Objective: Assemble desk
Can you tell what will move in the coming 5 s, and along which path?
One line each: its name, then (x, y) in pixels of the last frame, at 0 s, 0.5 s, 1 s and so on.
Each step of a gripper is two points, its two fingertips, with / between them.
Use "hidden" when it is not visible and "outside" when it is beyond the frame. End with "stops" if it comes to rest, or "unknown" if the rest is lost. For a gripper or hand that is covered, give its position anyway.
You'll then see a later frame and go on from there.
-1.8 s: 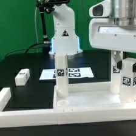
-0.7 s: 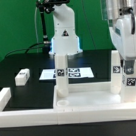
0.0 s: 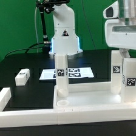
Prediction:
white desk top: (95, 97) (95, 97) (95, 97) (94, 96) (94, 96) (94, 96) (94, 94) (92, 96) stops
white tagged desk leg: (130, 82) (130, 82) (129, 82) (128, 82) (129, 82) (129, 82) (128, 82) (125, 82) stops
white tagged desk leg: (62, 75) (62, 75) (62, 75) (62, 75) (62, 74) (62, 73) (62, 71) (61, 74) stops
white tagged desk leg: (116, 72) (116, 72) (116, 72) (116, 72) (116, 71) (117, 71) (117, 69) (115, 72) stops
gripper: (129, 66)/outside (120, 69)/outside (117, 72)/outside (122, 71)/(135, 71) (121, 71)/(131, 72) (124, 70)/(128, 73) (125, 69)/(126, 73) (124, 68)/(125, 75) (114, 44)/(118, 47) (113, 44)/(117, 46) (93, 42)/(101, 43)

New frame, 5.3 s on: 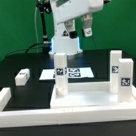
white tagged desk leg: (22, 77) (22, 77) (22, 77) (22, 77) (22, 77) (22, 77) (22, 77) (22, 77) (22, 77) (21, 77) (21, 75)
gripper: (74, 38)/(86, 36) (68, 42)/(87, 39) (25, 49)/(46, 46) (19, 50)/(41, 46) (9, 62)/(29, 58) (11, 65)/(30, 61) (6, 76)/(24, 73) (7, 77)/(25, 75) (10, 79)/(27, 77) (15, 79)/(22, 78) (15, 78)/(22, 77)

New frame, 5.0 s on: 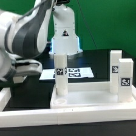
white tagged desk leg: (21, 75) (20, 64) (18, 55) (17, 50) (20, 54) (28, 52) (35, 51) (42, 59) (48, 66) (55, 73) (58, 75)
gripper: (15, 78)/(22, 77) (13, 54)/(21, 53) (12, 54)/(21, 53) (8, 46)/(18, 45) (15, 47)/(26, 46) (30, 36)/(42, 36) (28, 36)/(40, 36) (55, 36)/(68, 35) (46, 44)/(59, 43) (46, 59)/(59, 58) (54, 60)/(67, 59)

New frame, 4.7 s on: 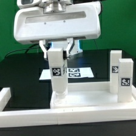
white desk top: (92, 96) (92, 96) (92, 96) (91, 96) (89, 95) stops
white tagged desk leg: (125, 82) (125, 82) (125, 82) (124, 80) (123, 79) stops
white tagged desk leg: (58, 73) (58, 75) (58, 78) (59, 80) (59, 82) stops
white tagged desk leg: (61, 74) (61, 74) (61, 74) (59, 75) (57, 75) stops
white tagged desk leg: (115, 72) (115, 72) (115, 72) (112, 71) (110, 70) (109, 70) stops
gripper: (49, 60)/(62, 59) (54, 63)/(66, 62) (51, 64)/(62, 64) (50, 69)/(62, 68) (53, 71)/(65, 71) (53, 71)/(67, 71) (47, 71)/(73, 71) (45, 68)/(72, 68) (46, 66)/(73, 62) (48, 73)/(74, 70) (49, 72)/(66, 71)

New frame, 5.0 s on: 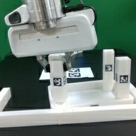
white desk top: (88, 95) (89, 95) (93, 96) (94, 97) stops
white tagged desk leg: (123, 79) (123, 79) (127, 81) (128, 82) stops
white tagged desk leg: (59, 82) (59, 82) (60, 82) (62, 83) (62, 83) (62, 83) (62, 83) (60, 83) (62, 82) (62, 83) (62, 84)
white tagged desk leg: (56, 75) (56, 75) (60, 75) (61, 75) stops
white tagged desk leg: (108, 70) (109, 70) (114, 71) (116, 72) stops
gripper: (49, 72)/(66, 71) (54, 71)/(62, 72) (58, 72)/(58, 74) (59, 71)/(59, 76) (59, 71)/(73, 75) (51, 73)/(77, 72) (54, 73)/(73, 72) (58, 72)/(67, 73) (66, 71)/(67, 74) (67, 71)/(68, 77) (58, 71)/(77, 75)

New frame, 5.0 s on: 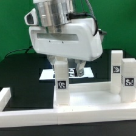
white tagged desk leg: (62, 84) (61, 84) (61, 84) (59, 84) (62, 84) stops
gripper: (58, 71)/(77, 75) (48, 74)/(75, 72) (45, 75)/(68, 73) (51, 74)/(62, 74) (56, 73)/(61, 76) (61, 73)/(60, 76) (57, 73)/(70, 78) (54, 74)/(75, 76) (52, 78)/(79, 76) (56, 78)/(68, 78) (62, 76)/(67, 79)

